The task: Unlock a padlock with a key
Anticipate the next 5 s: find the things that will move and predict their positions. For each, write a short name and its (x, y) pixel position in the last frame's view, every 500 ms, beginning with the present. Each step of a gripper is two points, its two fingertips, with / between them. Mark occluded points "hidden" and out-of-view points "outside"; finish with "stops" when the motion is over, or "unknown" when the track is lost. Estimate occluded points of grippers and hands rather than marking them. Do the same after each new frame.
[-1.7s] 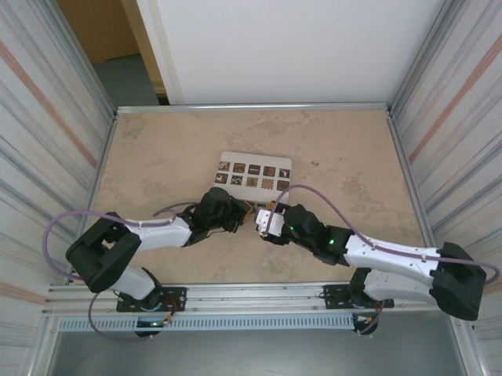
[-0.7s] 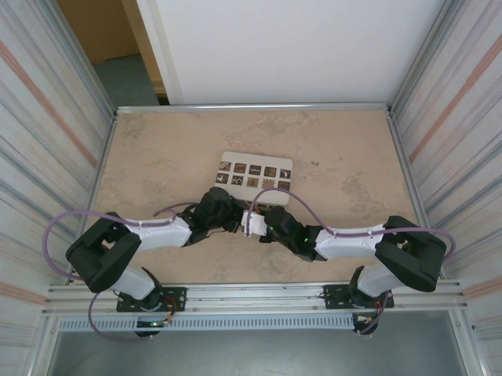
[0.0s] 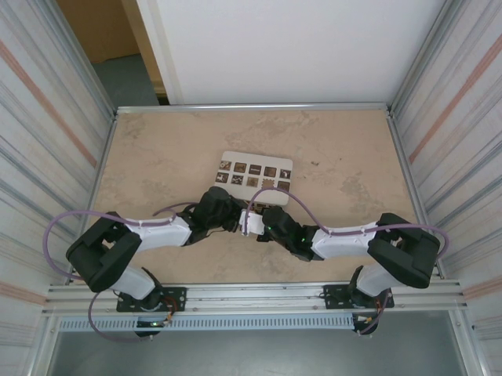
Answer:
white box with picture squares: (253, 181) (253, 180) (253, 179) (253, 179) (253, 178) (258, 176) (262, 175) stops
small blue padlock: hidden hidden hidden (253, 204) (253, 204) (262, 201) (269, 200) (271, 201) (271, 201) (267, 203) (265, 204)
small silver key: hidden hidden hidden hidden hidden hidden (276, 204) (277, 206) (276, 206) (268, 210) (264, 211)
robot's left gripper: (252, 209)/(253, 207) (252, 208)/(253, 207) (253, 207)/(253, 206) (253, 205)/(253, 204) (252, 206)/(253, 203) (242, 210)/(248, 198) (226, 195)/(235, 185) (214, 195)/(225, 186) (208, 196)/(220, 186) (189, 195)/(205, 184) (194, 194)/(212, 183)
robot's right gripper: (256, 212)/(256, 212) (256, 211)/(256, 211) (256, 210)/(257, 210) (257, 207)/(257, 207) (257, 207)/(257, 207) (266, 208)/(266, 208) (277, 206)/(277, 206) (279, 207)/(279, 207) (278, 207)/(278, 207) (281, 206)/(288, 209) (280, 198)/(297, 203)

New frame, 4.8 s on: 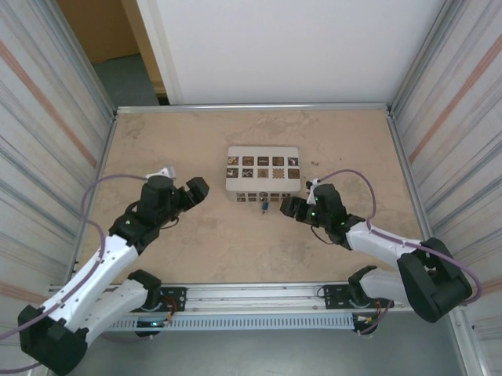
robot's left gripper: (186, 194)/(204, 182) (206, 186)/(223, 177) (222, 182)/(235, 175) (233, 189)/(243, 184) (237, 197)/(247, 193) (230, 191)/(241, 187) (241, 176)/(248, 174) (246, 181)/(251, 180) stops
robot's right gripper: (283, 203)/(294, 206) (280, 195)/(298, 202) (278, 189)/(295, 196) (280, 183)/(296, 190) (283, 180)/(299, 184) (283, 189)/(299, 190) (272, 199)/(285, 196) (268, 200)/(280, 197) (263, 197)/(274, 194) (265, 197)/(272, 195) (269, 197)/(271, 197)

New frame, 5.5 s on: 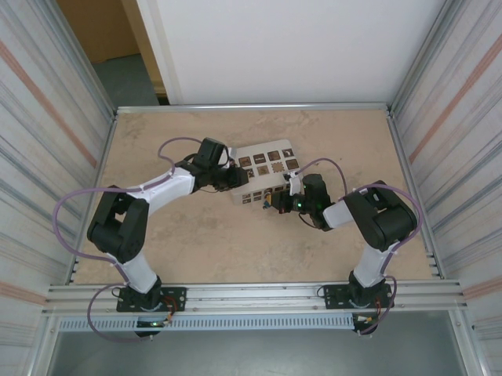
small blue padlock: (267, 202) (267, 201) (267, 197) (269, 190) (274, 186) (280, 184) (279, 192) (283, 201) (288, 210) (291, 219) (286, 229)
small silver key: (264, 208) (265, 205) (263, 202) (266, 194) (271, 190) (277, 188) (276, 196) (280, 206) (285, 216) (289, 226) (285, 237)
robot's left gripper: (245, 181)/(250, 179) (245, 181)/(249, 180) (244, 181)/(248, 180) (243, 182)/(247, 180) (240, 185)/(247, 183) (232, 176)/(241, 173) (214, 187)/(227, 184) (182, 195)/(201, 189) (167, 190)/(190, 189) (185, 193)/(207, 205) (189, 196)/(209, 210)
robot's right gripper: (270, 196)/(271, 196) (272, 193)/(272, 193) (271, 190)/(271, 190) (275, 182)/(276, 182) (281, 179)/(281, 179) (286, 177)/(286, 177) (285, 184)/(285, 184) (285, 190)/(285, 190) (292, 197)/(292, 197) (295, 212)/(295, 212) (292, 229)/(292, 229)

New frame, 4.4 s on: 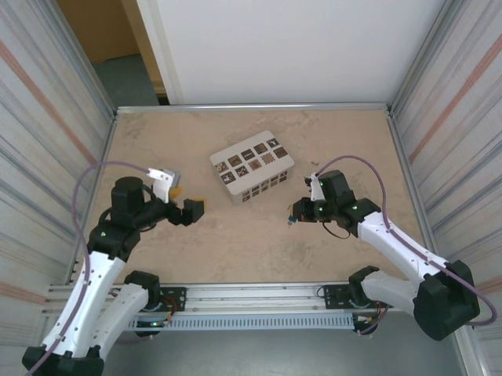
small blue padlock: (292, 217) (287, 227) (282, 237) (279, 243) (278, 245) stops
small silver key: (289, 224) (286, 235) (282, 246) (279, 251) (278, 253) stops
robot's left gripper: (182, 188)/(205, 199) (188, 195)/(208, 210) (189, 196)/(209, 210) (188, 195)/(209, 210) (188, 195)/(209, 210) (188, 196)/(209, 210) (188, 197)/(209, 211) (188, 197)/(208, 211) (186, 197)/(207, 210) (182, 197)/(205, 209) (170, 191)/(196, 204)
robot's right gripper: (294, 210)/(295, 210) (294, 225)/(294, 225) (283, 235)/(283, 235) (277, 238)/(277, 238) (276, 241)/(276, 241) (275, 241)/(276, 241) (274, 241)/(278, 241) (275, 233)/(283, 233) (287, 220)/(300, 217) (305, 200)/(325, 200) (322, 184)/(348, 186)

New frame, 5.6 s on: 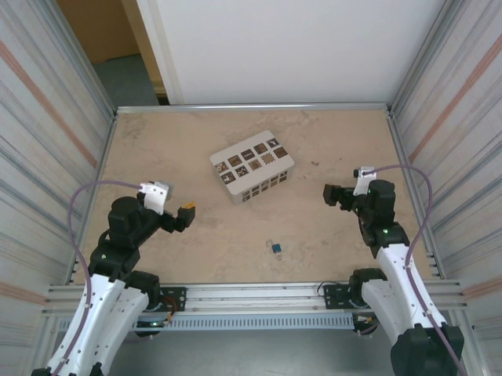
robot's left gripper: (165, 190)/(192, 202) (163, 190)/(191, 201) (164, 190)/(191, 201) (164, 190)/(191, 201) (163, 190)/(191, 200) (152, 190)/(182, 193) (149, 186)/(178, 186) (157, 184)/(184, 185) (158, 176)/(185, 177) (157, 175)/(183, 176) (152, 172)/(179, 173)
robot's right gripper: (332, 184)/(360, 185) (337, 187)/(365, 189) (337, 186)/(364, 189) (334, 181)/(360, 182) (337, 177)/(362, 179) (337, 172)/(362, 175) stops

